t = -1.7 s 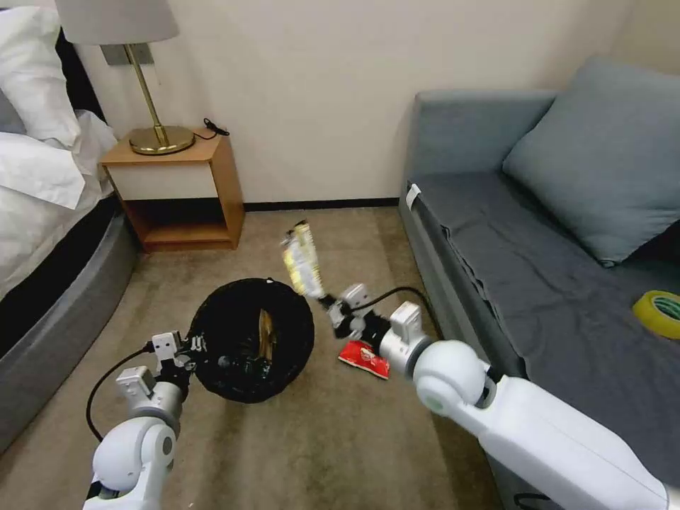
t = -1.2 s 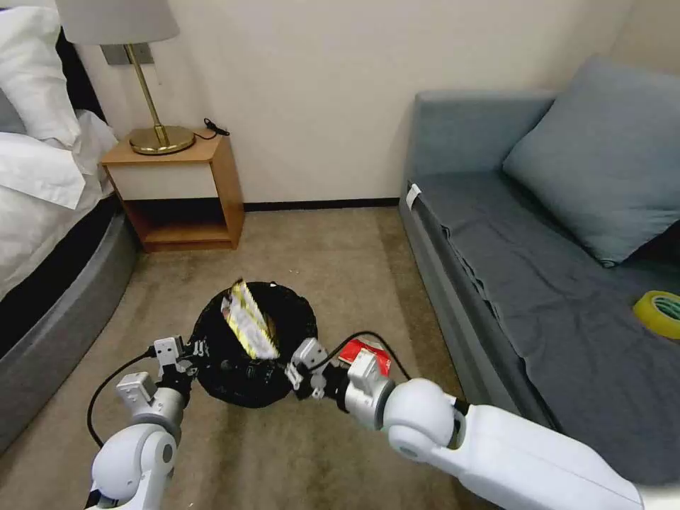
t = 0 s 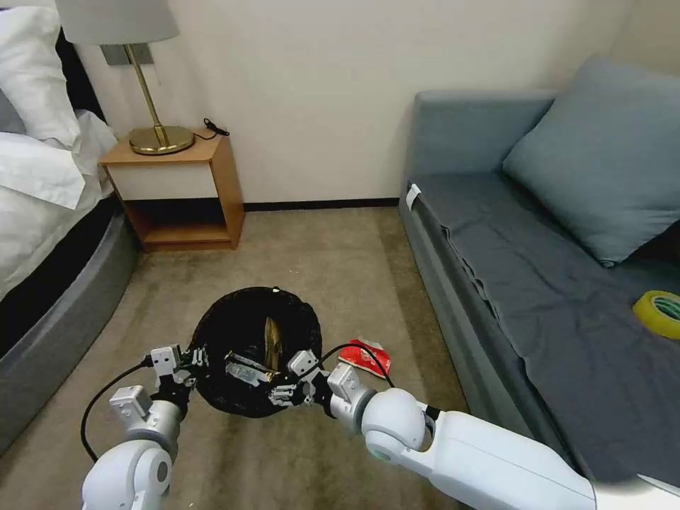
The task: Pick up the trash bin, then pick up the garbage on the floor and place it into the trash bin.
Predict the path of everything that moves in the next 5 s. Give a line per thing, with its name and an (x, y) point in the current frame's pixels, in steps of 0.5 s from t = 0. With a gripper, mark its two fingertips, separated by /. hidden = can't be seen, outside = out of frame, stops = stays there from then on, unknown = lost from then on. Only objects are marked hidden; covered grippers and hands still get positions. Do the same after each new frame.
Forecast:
trash bin with black liner: (255, 352) (248, 350) (244, 348) (241, 349) (240, 350) (239, 351) (238, 351) (238, 350) (240, 345) stops
yellow and silver wrapper: (250, 371) (243, 368) (239, 366) (236, 367) (234, 368) (234, 369) (233, 370) (233, 368) (234, 363) (229, 361) (229, 359)
red snack wrapper: (365, 358) (365, 358) (365, 358) (365, 358) (365, 358) (365, 359) (366, 367) (369, 385) stops
robot's left gripper: (204, 337)/(206, 337) (195, 336)/(197, 336) (192, 339)/(194, 338) (189, 336)/(191, 335) (187, 338)/(189, 337) (186, 339)/(188, 338) (185, 339)/(187, 339) (185, 340)/(187, 339) (186, 335)/(188, 334) stops
robot's right gripper: (290, 353)/(263, 382) (354, 293)/(314, 320) (432, 302)/(382, 317) (444, 318)/(391, 331) (442, 319)/(389, 333) (438, 321)/(386, 336) (438, 321)/(386, 336) (437, 321)/(385, 336) (409, 325)/(366, 346) (383, 323)/(351, 346) (388, 324)/(363, 349)

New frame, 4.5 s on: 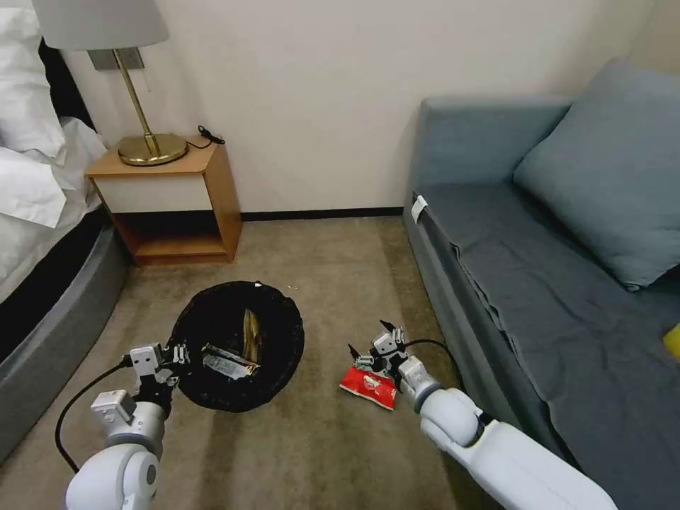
trash bin with black liner: (237, 346) (237, 344) (234, 346) (232, 350) (230, 351) (229, 352) (229, 352) (230, 354) (236, 361) (249, 368) (254, 370)
yellow and silver wrapper: (229, 361) (229, 359) (226, 360) (225, 365) (224, 366) (223, 367) (224, 368) (225, 370) (230, 377) (240, 381) (246, 385)
red snack wrapper: (369, 386) (369, 386) (369, 386) (369, 386) (369, 386) (369, 386) (373, 380) (372, 360) (345, 294) (280, 292) (248, 347)
robot's left gripper: (183, 332)/(185, 332) (183, 330)/(185, 330) (181, 331)/(183, 330) (180, 335)/(182, 334) (179, 336)/(181, 335) (178, 337)/(180, 337) (177, 338)/(179, 338) (178, 341)/(180, 341) (184, 348)/(185, 348) (198, 351)/(200, 351) (204, 352)/(206, 352)
robot's right gripper: (383, 323)/(351, 346) (388, 324)/(363, 349) (388, 348)/(370, 372) (383, 358)/(367, 383) (380, 369)/(364, 395) (377, 374)/(367, 389) (373, 381)/(373, 382) (379, 360)/(378, 360) (360, 287)/(360, 288) (294, 291)/(294, 291) (253, 350)/(253, 350)

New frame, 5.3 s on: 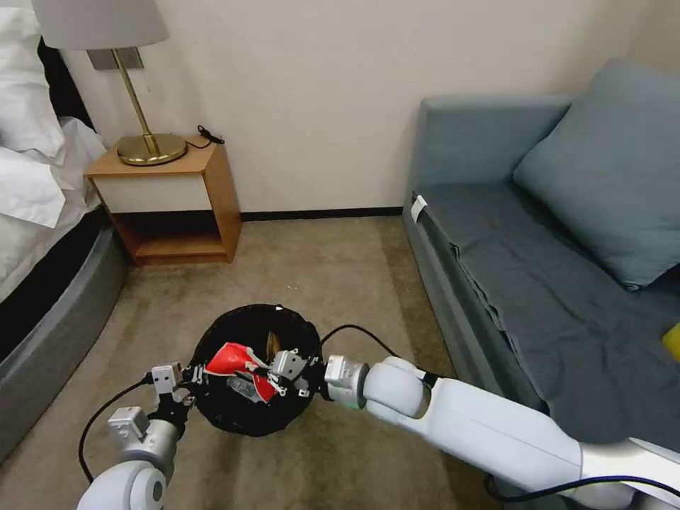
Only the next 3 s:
trash bin with black liner: (256, 370) (257, 369) (255, 368) (248, 373) (242, 377) stops
red snack wrapper: (243, 370) (245, 372) (254, 373) (253, 383) (253, 391) stops
robot's left gripper: (206, 352)/(208, 352) (207, 352)/(209, 352) (205, 357)/(207, 357) (191, 371)/(193, 370) (188, 380)/(199, 373) (170, 358)/(208, 352) (192, 353)/(245, 352)
robot's right gripper: (253, 367)/(253, 367) (262, 361)/(256, 376) (287, 322)/(268, 361) (382, 271)/(345, 302) (414, 281)/(370, 310) (430, 286)/(380, 306) (468, 296)/(411, 307)

